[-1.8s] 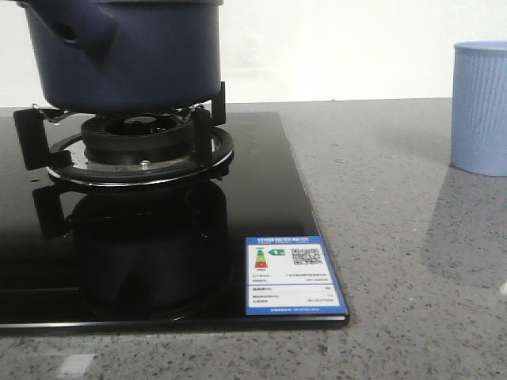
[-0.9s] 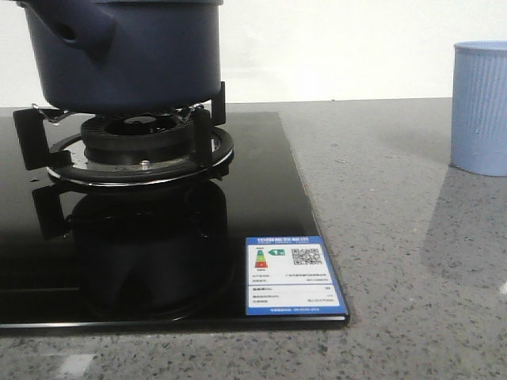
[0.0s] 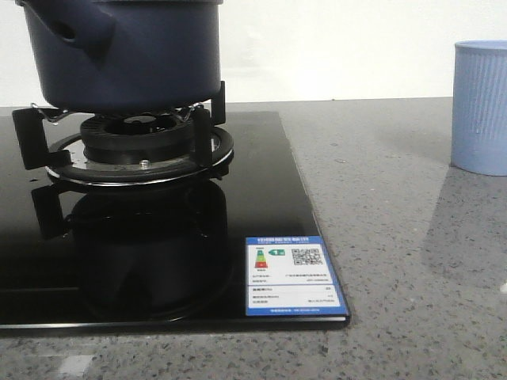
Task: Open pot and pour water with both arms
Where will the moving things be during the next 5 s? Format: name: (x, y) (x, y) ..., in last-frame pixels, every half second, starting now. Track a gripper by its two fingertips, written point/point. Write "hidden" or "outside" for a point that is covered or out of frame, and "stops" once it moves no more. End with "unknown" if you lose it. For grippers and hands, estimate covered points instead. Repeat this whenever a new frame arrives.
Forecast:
light blue ribbed cup: (490, 108) (490, 108) (490, 108) (490, 108) (490, 108) (490, 108) (490, 108) (490, 108) (490, 108) (491, 106) (459, 41)
right black gripper: outside outside outside outside outside outside outside outside (467, 125)/(505, 112) (460, 126)/(505, 113) (429, 55)/(491, 45)

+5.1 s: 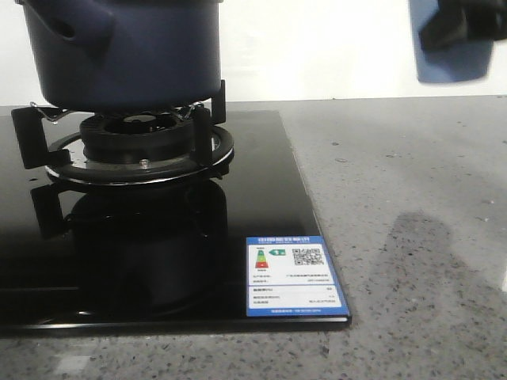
light blue ribbed cup: (452, 25) hidden hidden hidden hidden hidden hidden hidden hidden (505, 80) (504, 84)
right black gripper: (421, 38)/(487, 28) outside outside outside outside outside outside outside outside (495, 97)/(505, 87) outside

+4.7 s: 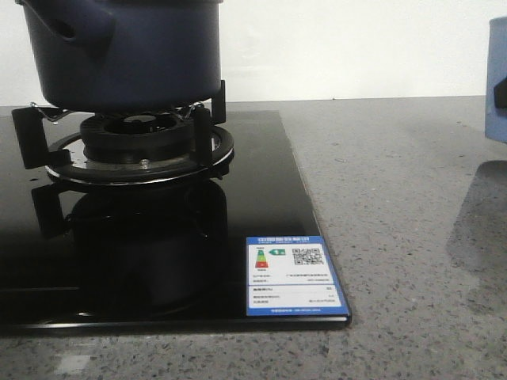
light blue ribbed cup: (505, 80) (504, 87) (502, 95) (501, 102) stops

